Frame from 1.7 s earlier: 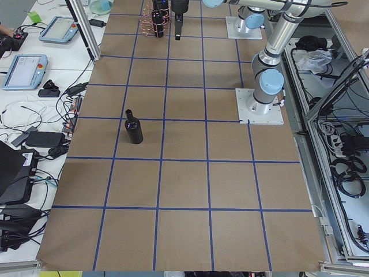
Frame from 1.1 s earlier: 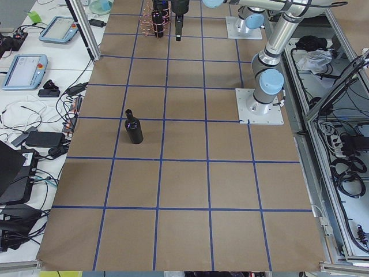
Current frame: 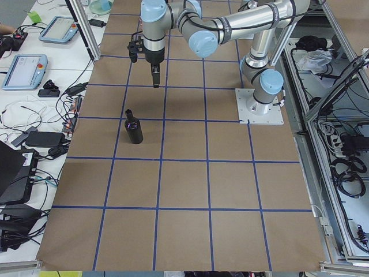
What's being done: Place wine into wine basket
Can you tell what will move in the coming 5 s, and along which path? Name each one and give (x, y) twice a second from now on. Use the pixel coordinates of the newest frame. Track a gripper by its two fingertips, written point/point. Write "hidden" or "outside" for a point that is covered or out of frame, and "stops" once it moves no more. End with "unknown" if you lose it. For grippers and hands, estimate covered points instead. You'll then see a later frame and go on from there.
dark wine bottle: (134, 128) (134, 128) (134, 128) (134, 128) (134, 128) (134, 128) (134, 128) (134, 128) (134, 128) (135, 126) (135, 112)
robot's left gripper: (156, 87)/(155, 72) (140, 102)/(140, 86) (132, 112)/(133, 97) (131, 124)/(133, 109) (128, 124)/(130, 109) (128, 124)/(129, 113) (128, 124)/(129, 114) (128, 124)/(130, 114) (130, 123)/(131, 114) (131, 121)/(132, 116) (132, 105)/(132, 99)

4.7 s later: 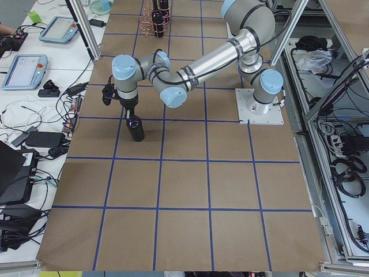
dark wine bottle: (135, 125) (135, 106) (149, 82) (163, 62) (170, 61) (177, 60) (180, 60) stops
robot's left gripper: (132, 120)/(132, 114) (133, 95)/(133, 90) (146, 67)/(145, 62) (165, 51)/(163, 47) (175, 50)/(174, 46) (177, 51)/(176, 47) (178, 51)/(177, 48) (178, 52)/(176, 44) (170, 42)/(167, 31) (160, 47)/(159, 35) (159, 53)/(159, 41)

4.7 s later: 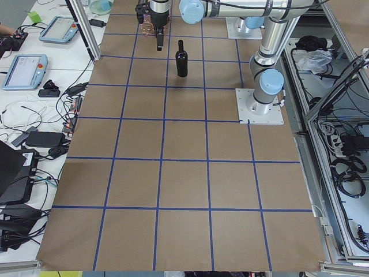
robot's left gripper: (159, 50)/(158, 37) (159, 56)/(158, 44) (162, 59)/(160, 46) (165, 59)/(163, 47) (166, 62)/(164, 50) (166, 67)/(164, 54) (167, 68)/(165, 55) (168, 68)/(166, 55) (168, 68)/(166, 55) (169, 68)/(167, 55) (170, 65)/(169, 52)
robot's right gripper: outside outside outside (172, 16)/(176, 8) (182, 40)/(185, 31) (184, 48)/(185, 38) (185, 51)/(185, 41) (184, 50)/(184, 42) (184, 48)/(184, 44) (183, 43)/(183, 40) (178, 22)/(178, 18)

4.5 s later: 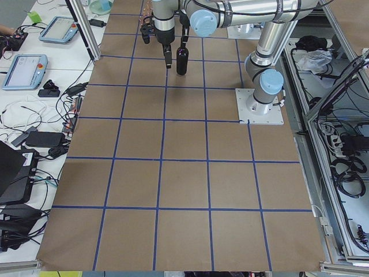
robot's left gripper: (169, 68)/(167, 55) (170, 64)/(169, 52) (172, 49)/(172, 38) (174, 44)/(174, 33) stops
robot's right gripper: (183, 43)/(183, 40) (178, 21)/(178, 18) (176, 1)/outside outside outside outside outside outside outside outside outside

